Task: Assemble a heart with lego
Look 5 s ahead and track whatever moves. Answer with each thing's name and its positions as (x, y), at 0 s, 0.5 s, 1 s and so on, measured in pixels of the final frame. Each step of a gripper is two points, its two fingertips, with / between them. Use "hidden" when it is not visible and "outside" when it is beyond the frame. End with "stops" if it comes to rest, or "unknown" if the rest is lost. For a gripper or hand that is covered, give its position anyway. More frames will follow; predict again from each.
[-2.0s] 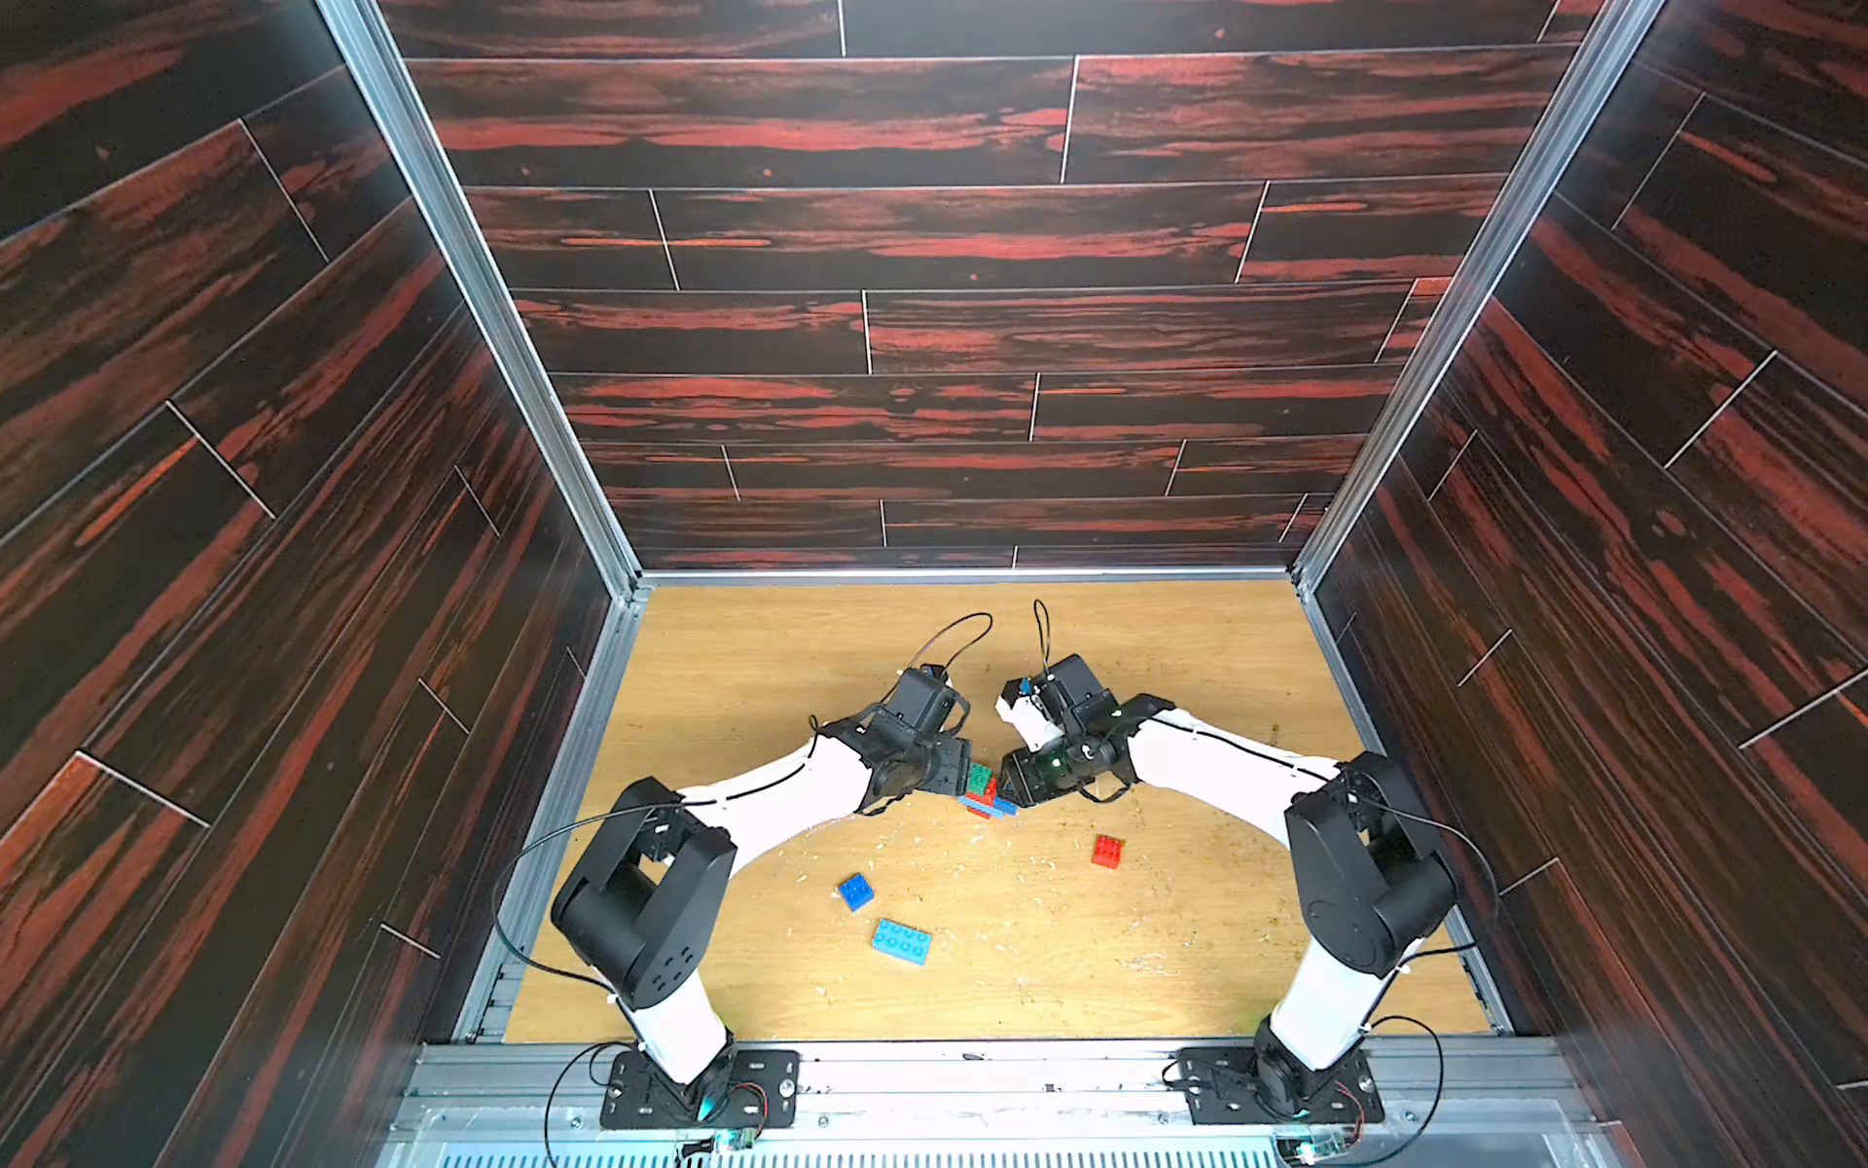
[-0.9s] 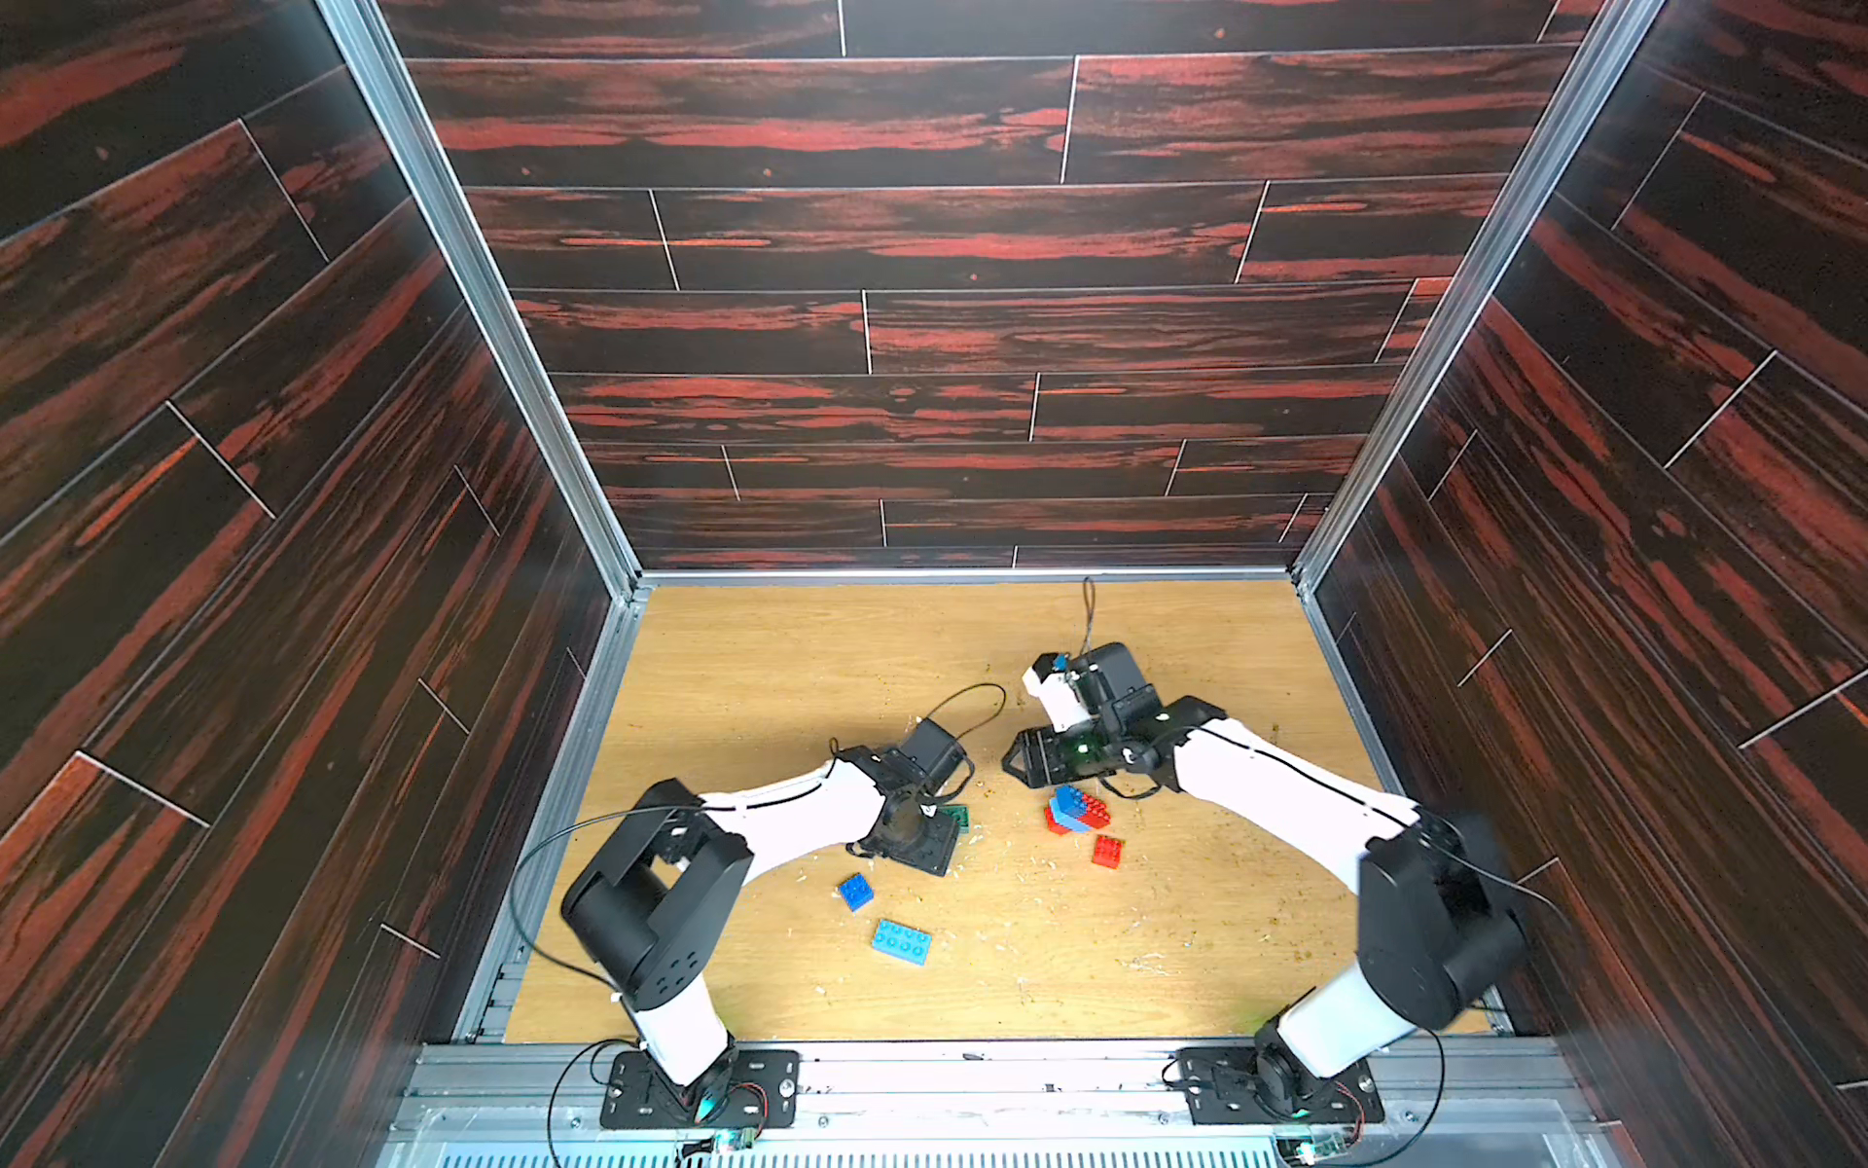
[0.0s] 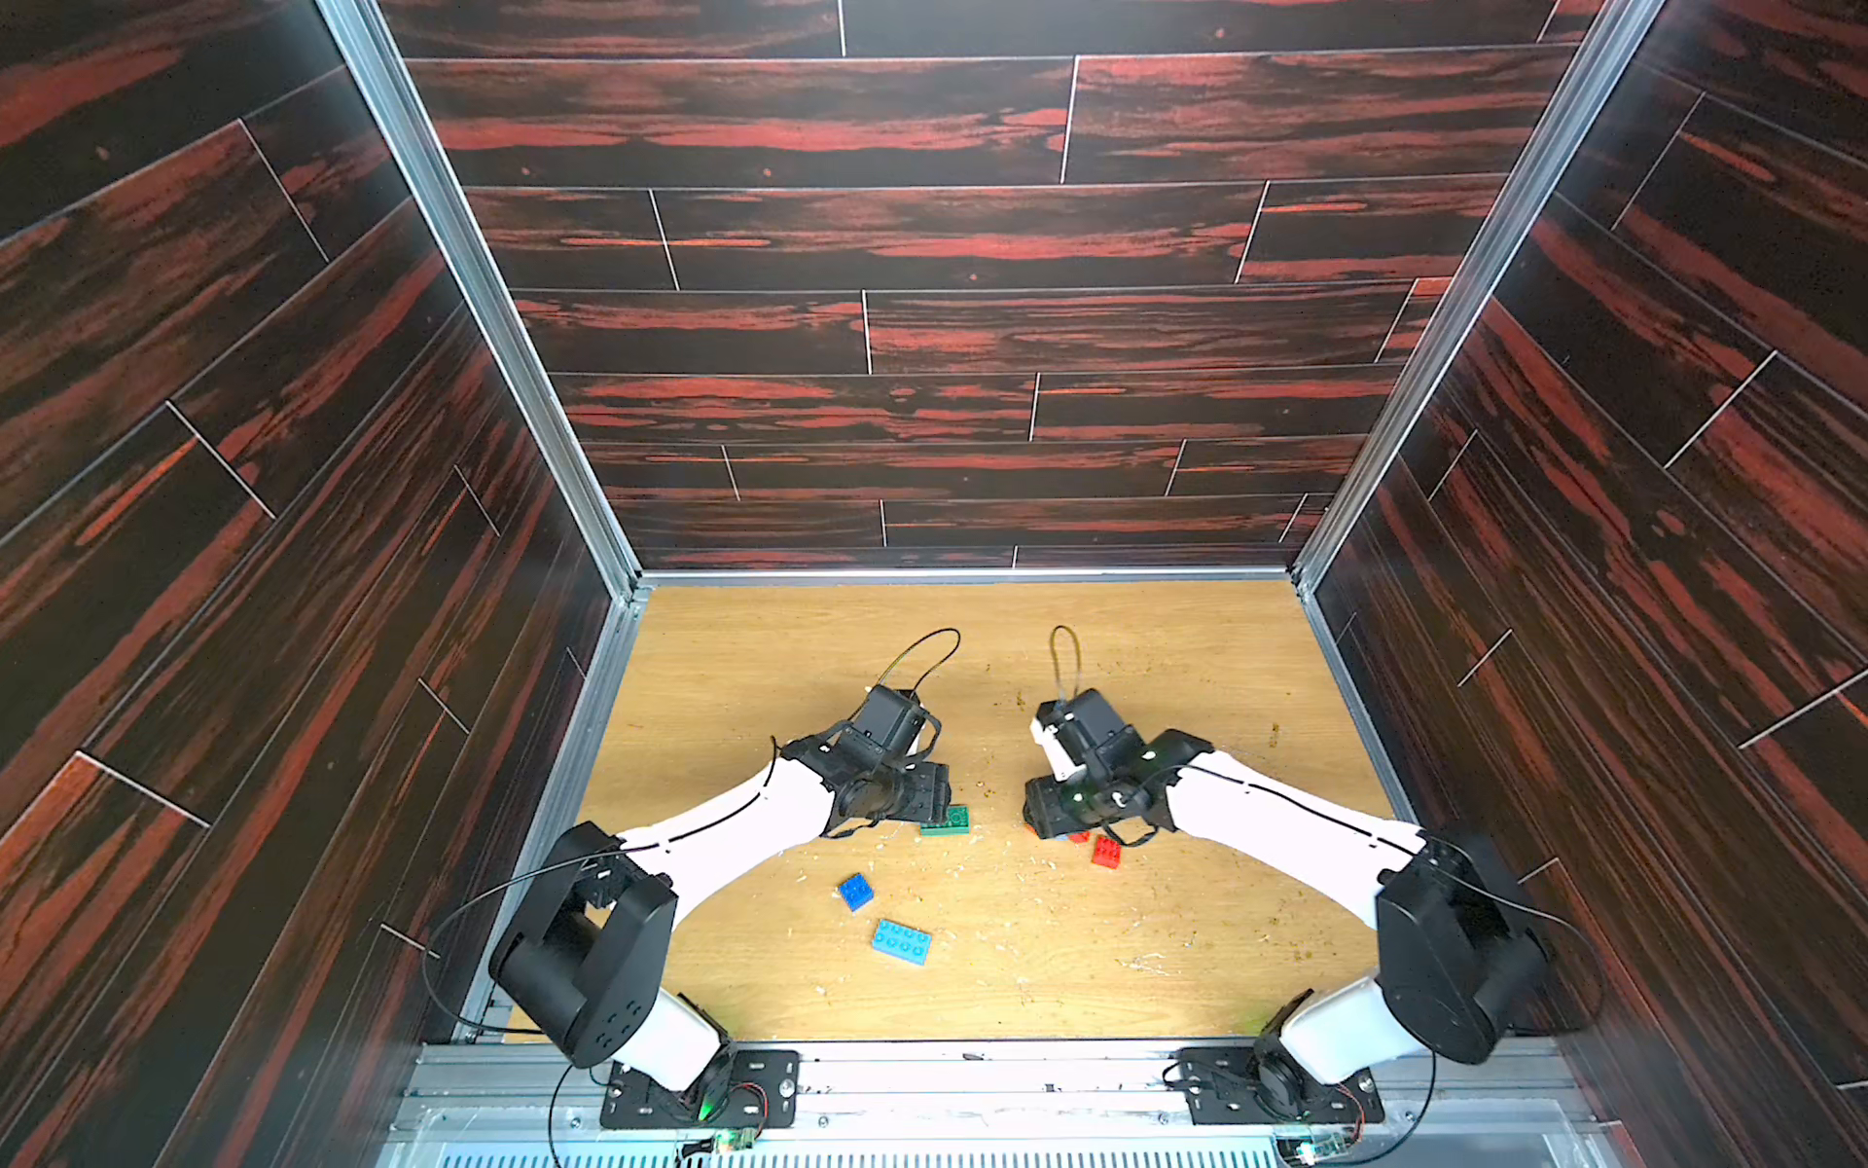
green lego brick: (946, 821) (946, 821) (944, 821) (943, 821) hidden hidden hidden hidden hidden (958, 739) (980, 753)
red and blue lego assembly: (1068, 826) (1037, 824) (1026, 821) (1022, 818) (1019, 811) stops
robot's left gripper: (902, 794)/(949, 797) (891, 795)/(937, 792) (882, 795)/(926, 788) (847, 793)/(893, 781) (807, 801)/(853, 781) (808, 804)/(853, 783) (817, 795)/(862, 775) (920, 781)/(964, 777) (947, 752)/(973, 755) (958, 745)/(973, 755) (969, 761)/(978, 780)
robot's right gripper: (1026, 815)/(1064, 807) (997, 807)/(1023, 798) (990, 798)/(1015, 788) (942, 818)/(974, 791) (921, 836)/(945, 792) (927, 831)/(939, 805) (928, 785)/(944, 770) (939, 725)/(958, 725) (936, 717)/(954, 721) (944, 706)/(979, 712) (969, 729)/(1001, 720)

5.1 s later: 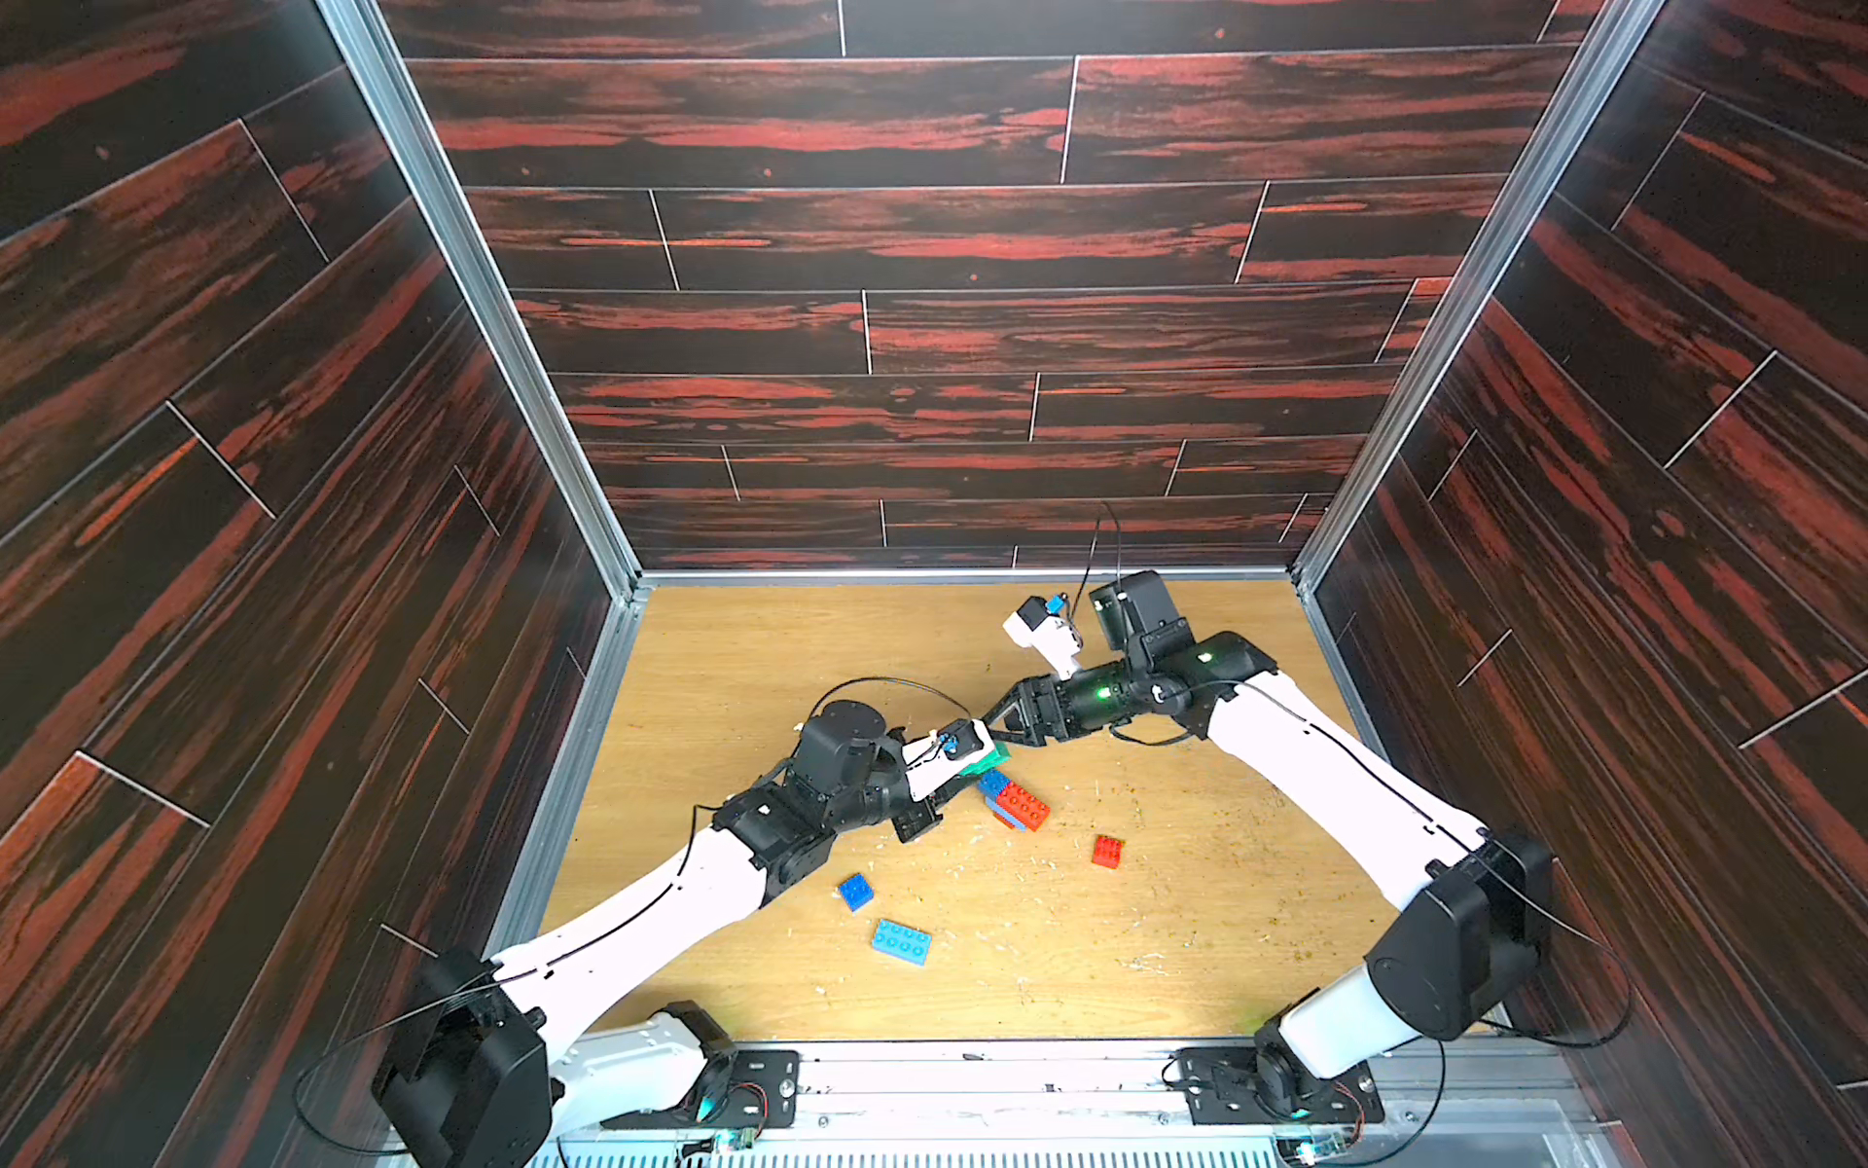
green lego brick: (986, 756) (1001, 739) (1050, 745) (1086, 750) (1087, 754) (1088, 767) (1082, 754) (1067, 745) (999, 741) (995, 774) (992, 776)
robot's left gripper: (967, 758)/(976, 778) (967, 745)/(975, 764) (950, 715)/(979, 764) (909, 747)/(957, 768) (910, 746)/(958, 760) (907, 744)/(955, 757) (896, 742)/(945, 748) (867, 745)/(916, 736) (883, 761)/(926, 737) stops
robot's right gripper: (978, 730)/(1006, 725) (976, 751)/(990, 749) (1010, 725)/(1024, 722) (1085, 746)/(1106, 744) (1082, 758)/(1104, 757) (1079, 784)/(1119, 784) (1075, 782)/(1107, 782) (1058, 760)/(1079, 757) (995, 778)/(1012, 765) stops

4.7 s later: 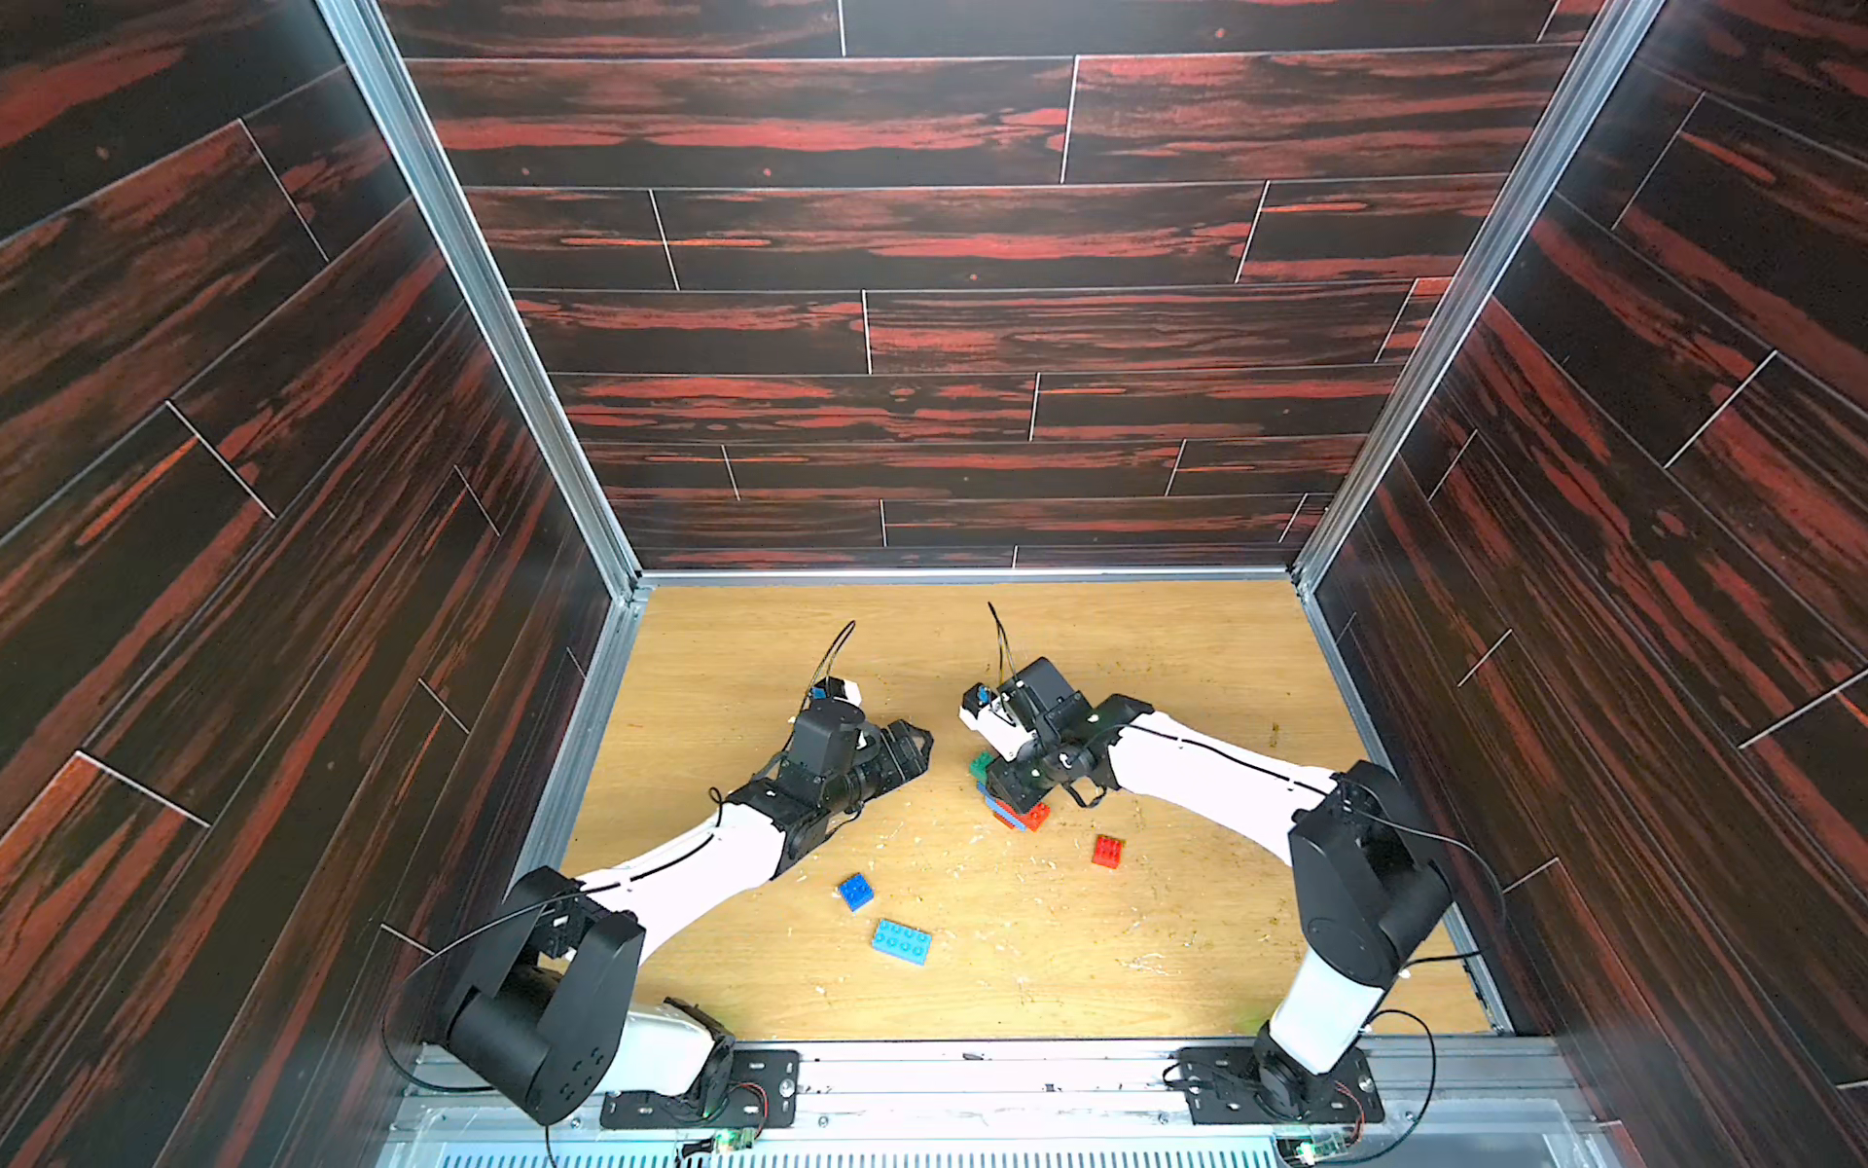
robot's left gripper: (886, 762)/(930, 738) (887, 762)/(930, 739) (888, 765)/(932, 742) (890, 765)/(934, 742) (889, 766)/(934, 743) (902, 761)/(947, 737) (944, 767)/(990, 753) (955, 768)/(996, 756) (955, 776)/(995, 765) (953, 781)/(994, 772) (951, 789)/(997, 787)
robot's right gripper: (991, 789)/(1007, 776) (991, 790)/(1006, 776) (994, 793)/(1009, 778) (993, 795)/(1009, 780) (990, 799)/(1015, 774) (1009, 789)/(1043, 764) (1028, 790)/(1066, 781) (1023, 791)/(1059, 783) (1020, 784)/(1056, 776) (1021, 783)/(1057, 775) (1031, 796)/(1065, 788)

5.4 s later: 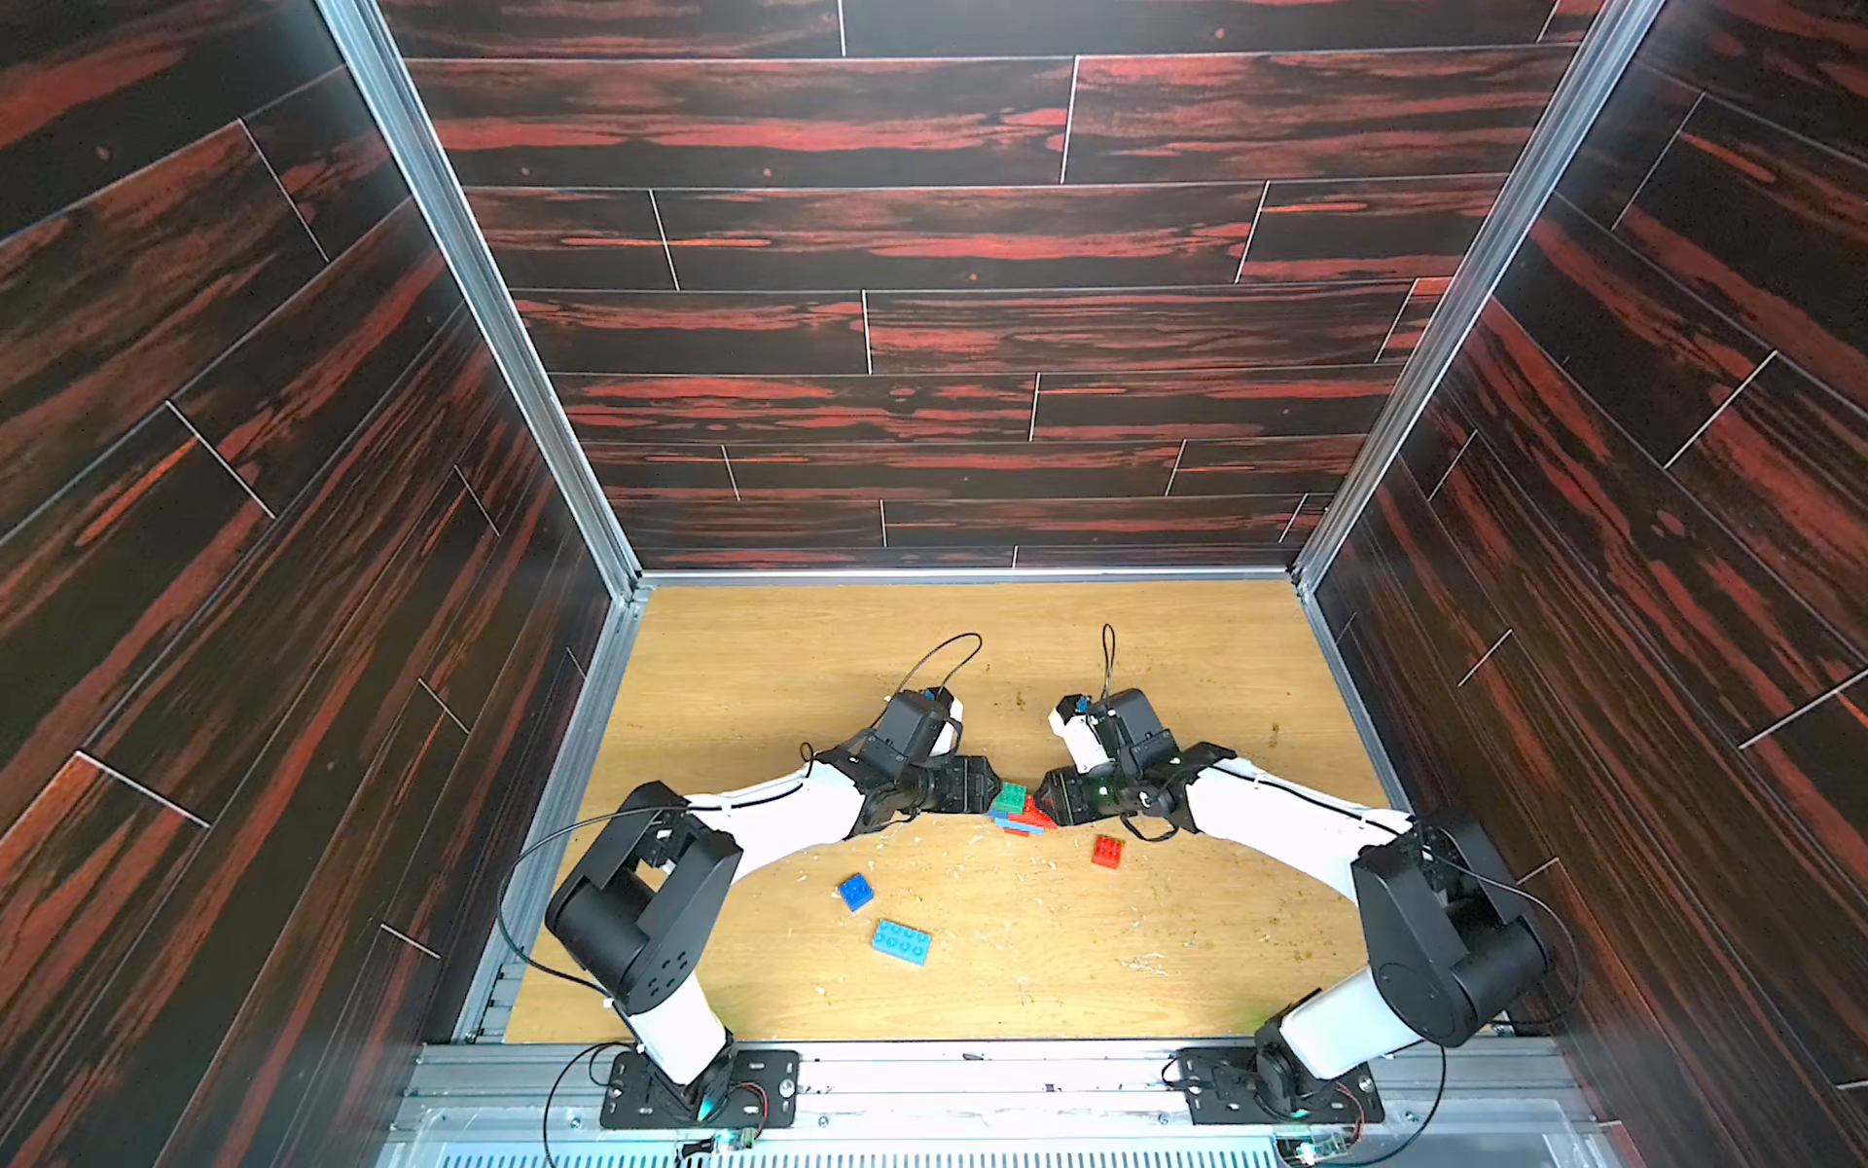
long light blue lego brick: (902, 940) (902, 940) (902, 940) (902, 940) (902, 940) (902, 940) (902, 939) (931, 910) (1014, 837) (1054, 805) (1037, 815)
robot's left gripper: (954, 787)/(1000, 787) (952, 783)/(1000, 791) (955, 777)/(1003, 787) (951, 766)/(1004, 779) (919, 742)/(976, 747) (768, 777)/(828, 755) (750, 802)/(808, 774) (766, 797)/(822, 770) (874, 764)/(922, 746) (937, 760)/(980, 749) (962, 769)/(999, 760)
robot's right gripper: (1036, 801)/(1067, 795) (1035, 802)/(1064, 795) (1036, 801)/(1065, 795) (1029, 802)/(1058, 799) (1030, 793)/(1062, 789) (898, 892)/(932, 856) (899, 965)/(918, 921) (914, 941)/(924, 917) (1035, 844)/(1051, 824) (1055, 832)/(1067, 811) (1042, 826)/(1052, 804)

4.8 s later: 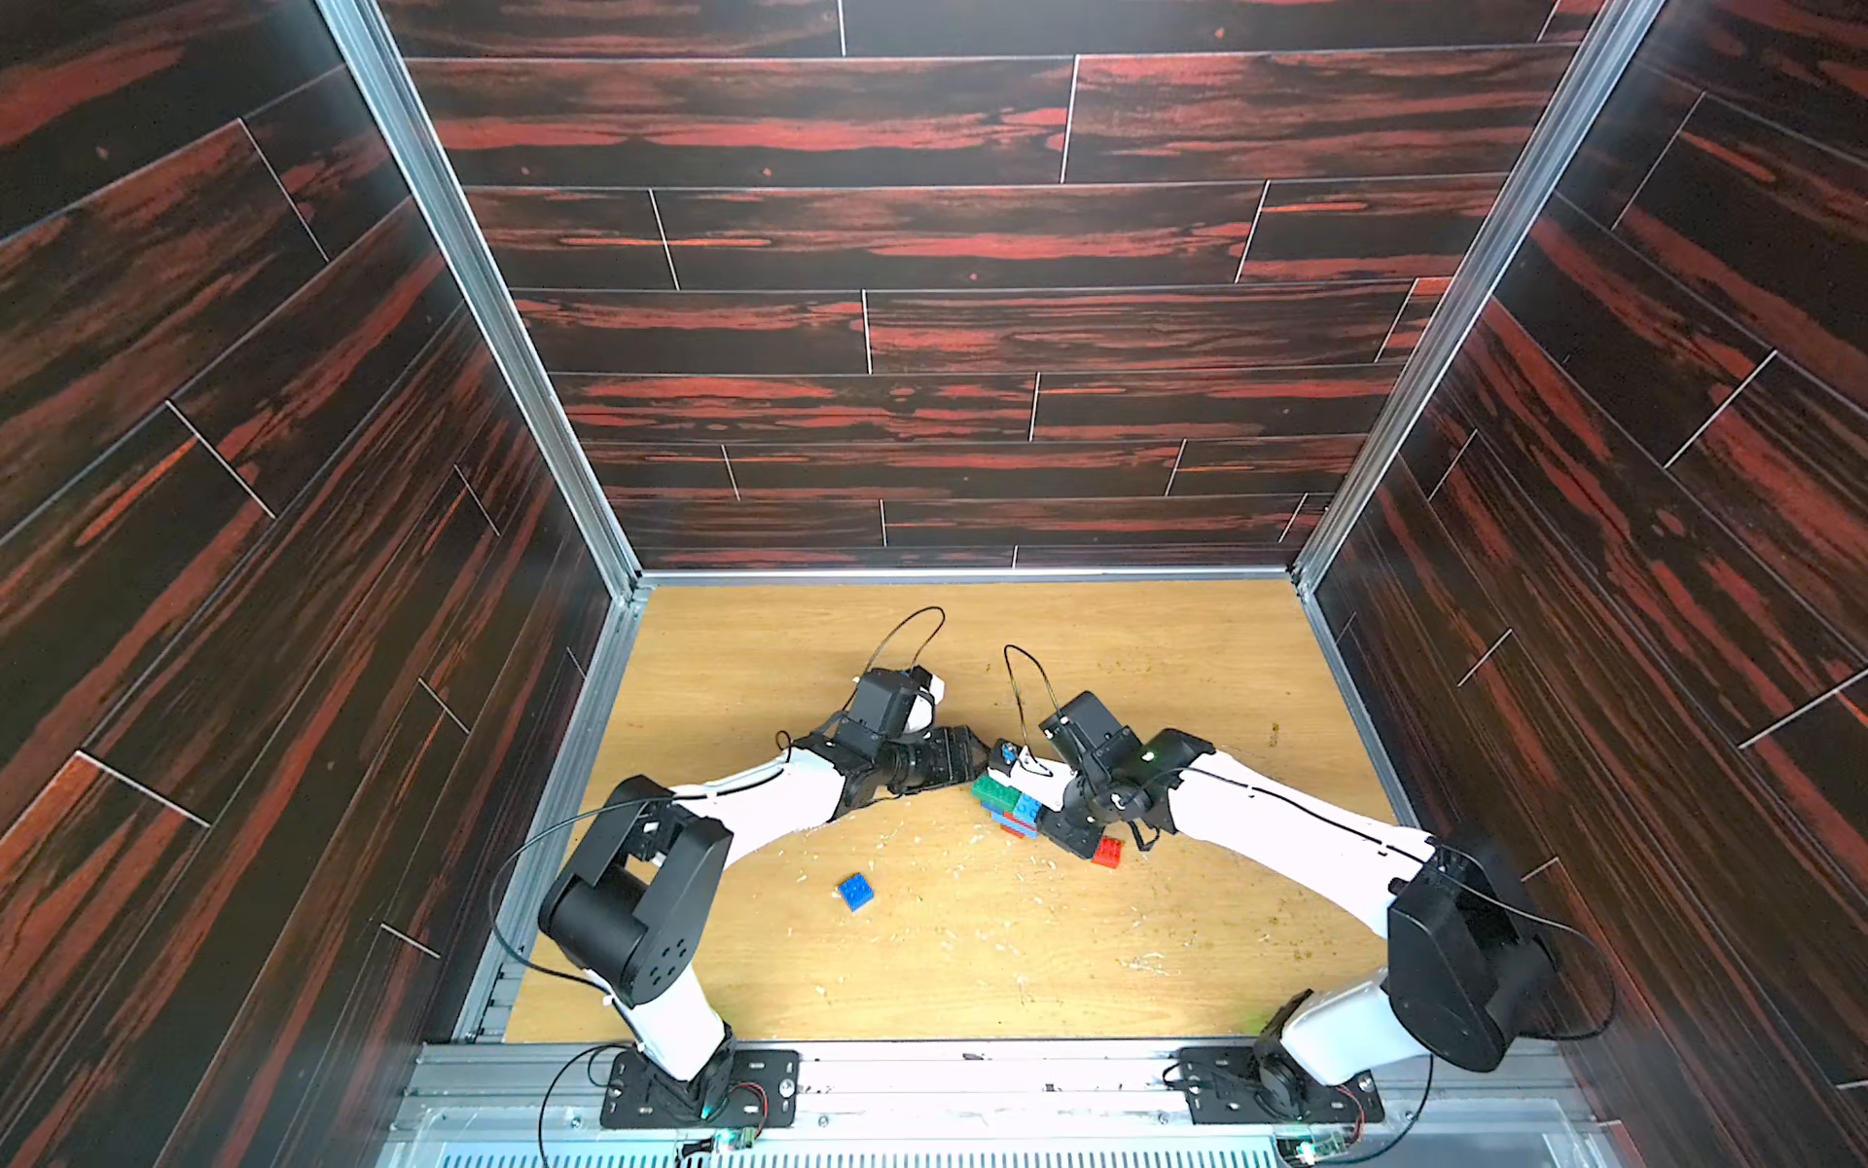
robot's left gripper: (956, 768)/(995, 759) (971, 775)/(1005, 767) (975, 777)/(1004, 771) (972, 775)/(1001, 769) (971, 785)/(1000, 779) (970, 785)/(1000, 780) (967, 773)/(1003, 768) (944, 733)/(989, 731) (922, 746)/(969, 744) stops
robot's right gripper: (1042, 830)/(1052, 809) (1042, 830)/(1052, 809) (1042, 824)/(1053, 805) (1038, 819)/(1049, 802) (1031, 806)/(1055, 775) (1031, 796)/(1061, 765) (1041, 782)/(1078, 752) (1117, 830)/(1178, 834) (1086, 860)/(1145, 871) (1094, 851)/(1130, 859) (1099, 820)/(1122, 826)

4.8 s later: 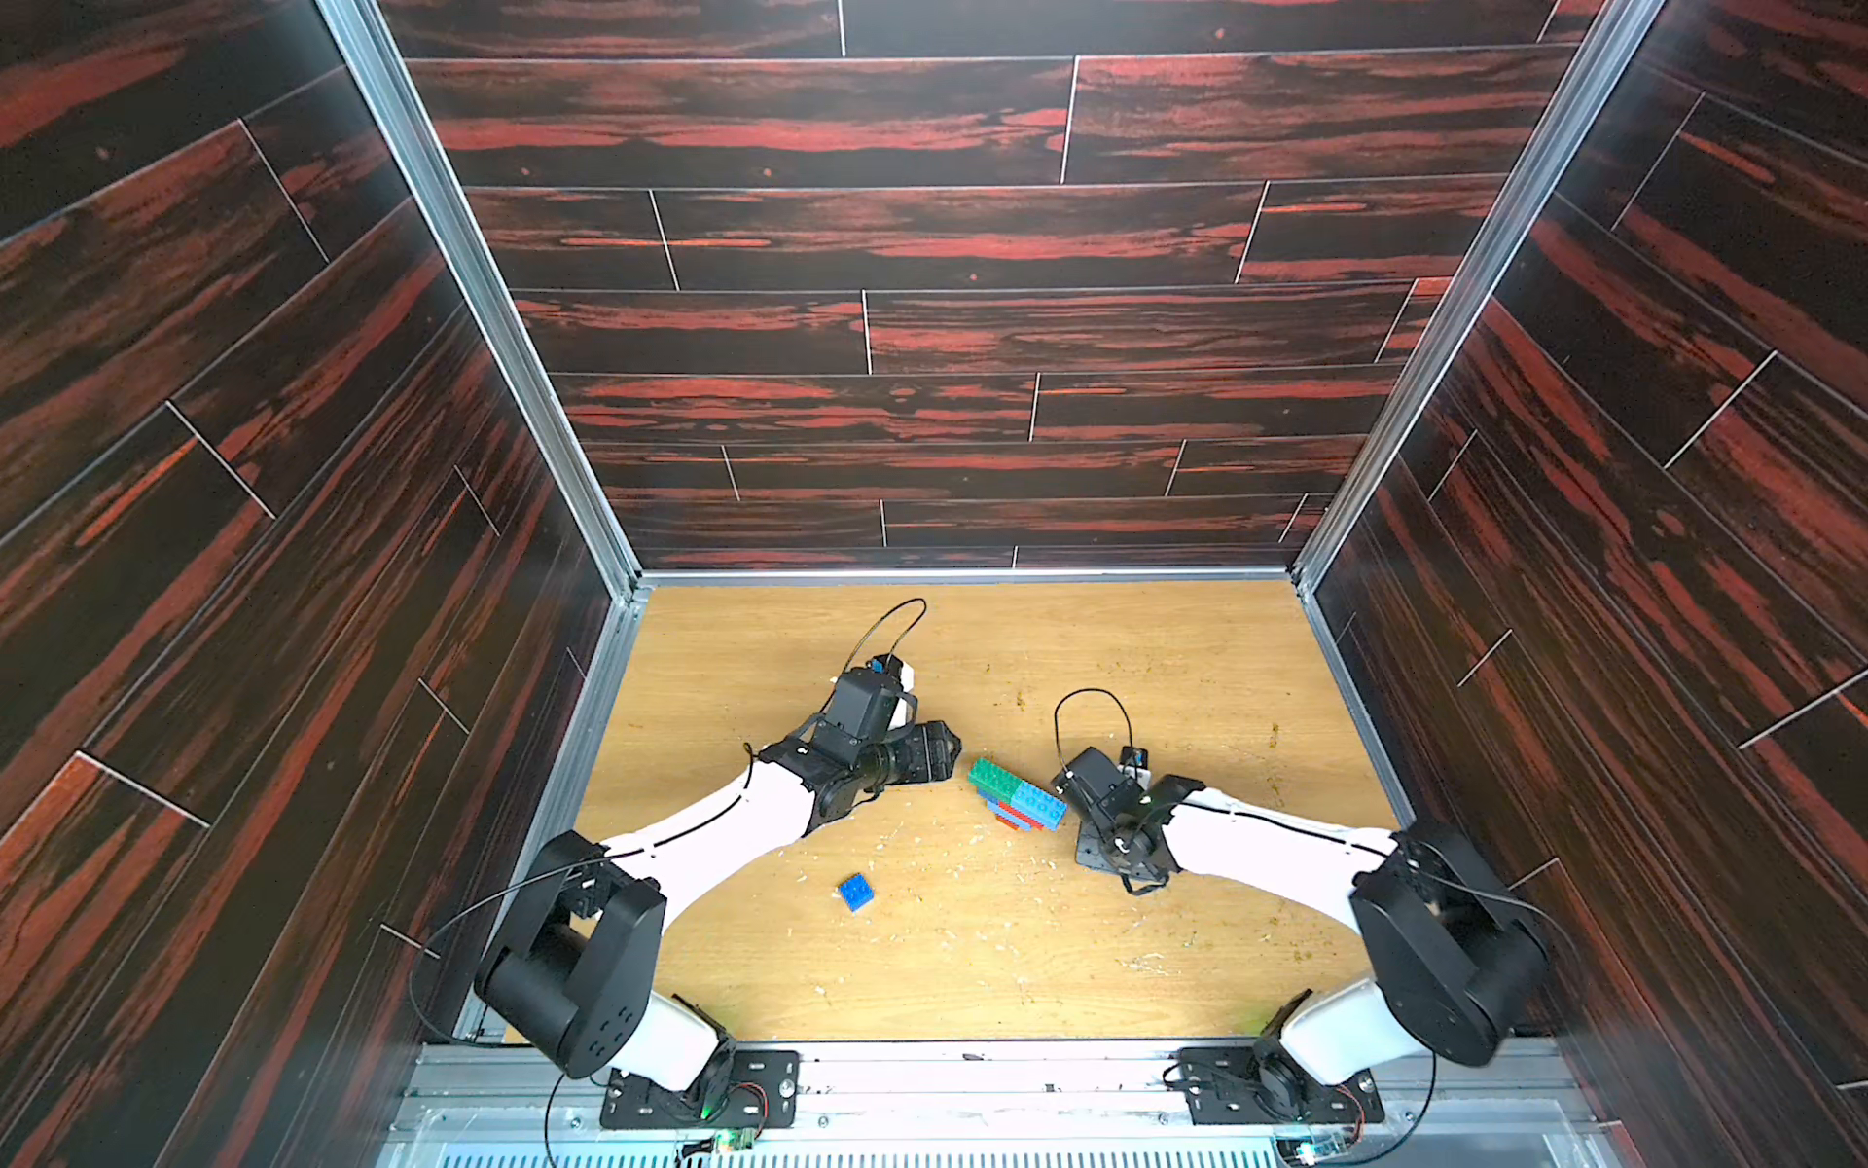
robot's left gripper: (914, 750)/(959, 745) (941, 746)/(979, 739) (968, 766)/(993, 759) (967, 779)/(987, 773) stops
robot's right gripper: (1103, 848)/(1123, 852) (1043, 767)/(1066, 774) (1029, 797)/(1051, 802) (1036, 794)/(1059, 800) (1034, 791)/(1056, 797) (1027, 793)/(1063, 803) (1041, 763)/(1085, 777) (1054, 779)/(1086, 788) (1046, 783)/(1076, 791) stops

